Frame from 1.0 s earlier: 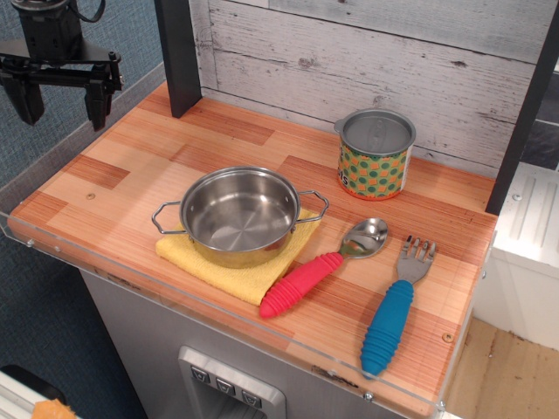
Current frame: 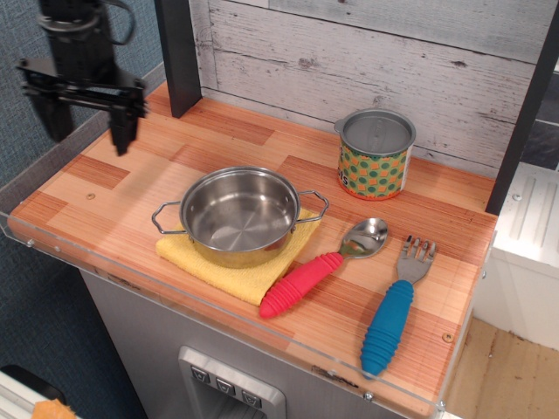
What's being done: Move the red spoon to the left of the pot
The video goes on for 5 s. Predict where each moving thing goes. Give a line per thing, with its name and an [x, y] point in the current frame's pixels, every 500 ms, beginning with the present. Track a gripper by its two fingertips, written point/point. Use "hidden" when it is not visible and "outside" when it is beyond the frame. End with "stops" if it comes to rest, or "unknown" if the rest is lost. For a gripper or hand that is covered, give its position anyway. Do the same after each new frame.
red-handled spoon: [322, 266] [322, 266] [322, 266] [322, 266] [322, 266] [322, 266] [322, 266] [328, 272] [331, 275] [317, 247] [303, 220]
black robot gripper: [59, 140]/[121, 154] [142, 145]/[198, 176] [233, 177]/[282, 220] [285, 217]/[330, 266] [297, 230]/[339, 281] [302, 245]/[337, 292] [302, 260]/[329, 300] [310, 264]/[331, 296] [314, 266]/[331, 293] [300, 242]/[318, 267] [286, 217]/[306, 240]

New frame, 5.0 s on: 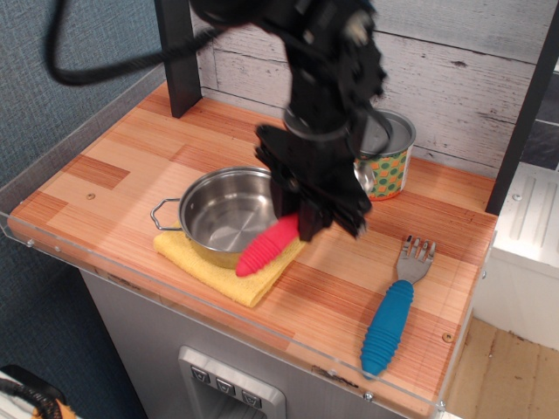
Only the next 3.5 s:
red-handled spoon: [303, 220] [234, 177] [157, 153] [140, 160] [143, 171] [133, 176] [133, 185] [134, 187]
black robot gripper: [286, 217]/[306, 240] [216, 177]/[238, 196] [141, 155]/[164, 171] [124, 161]/[146, 176] [126, 173]/[149, 187] [117, 177]/[139, 191] [117, 186]/[138, 201] [110, 185]/[148, 206]

